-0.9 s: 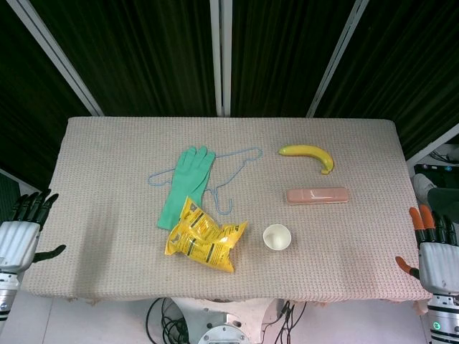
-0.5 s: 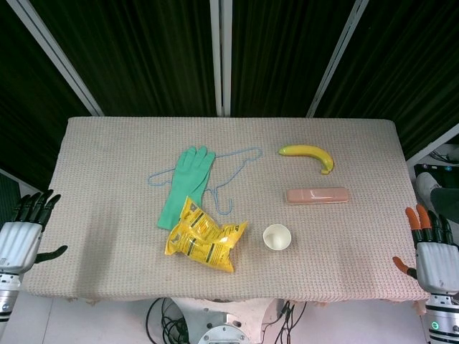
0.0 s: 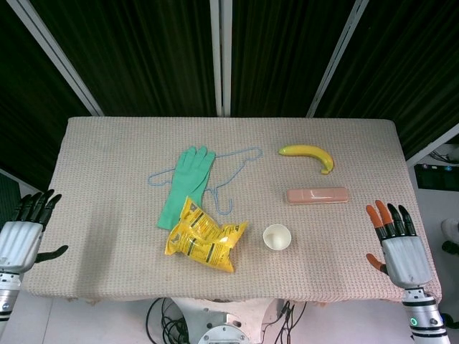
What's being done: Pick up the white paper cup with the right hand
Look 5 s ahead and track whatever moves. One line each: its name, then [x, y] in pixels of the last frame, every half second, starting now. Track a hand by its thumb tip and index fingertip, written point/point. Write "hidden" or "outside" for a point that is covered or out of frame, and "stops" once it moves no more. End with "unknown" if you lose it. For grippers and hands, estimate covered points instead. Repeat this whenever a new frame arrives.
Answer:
white paper cup: [277, 237] [277, 237] hidden [277, 237] [281, 235] [294, 231] [304, 223] [309, 218] [310, 218] [310, 218] [286, 224]
right robot hand: [368, 255]/[368, 206] [305, 242]/[290, 219] [282, 245]/[263, 219] [274, 248]/[259, 225] [284, 249]/[274, 223] [297, 244]/[296, 217] [307, 248]/[301, 206] [304, 237]/[289, 197] [299, 229]/[278, 193] [298, 229]/[283, 204] [278, 234]/[274, 214]

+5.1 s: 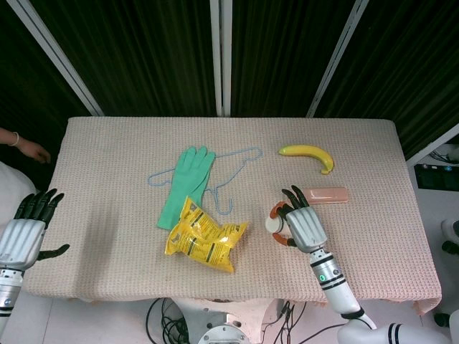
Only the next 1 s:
white paper cup: [281, 225] [288, 233] [292, 242]
right robot hand: [274, 234]/[272, 216] [287, 238]/[289, 219] [290, 258]/[287, 225]

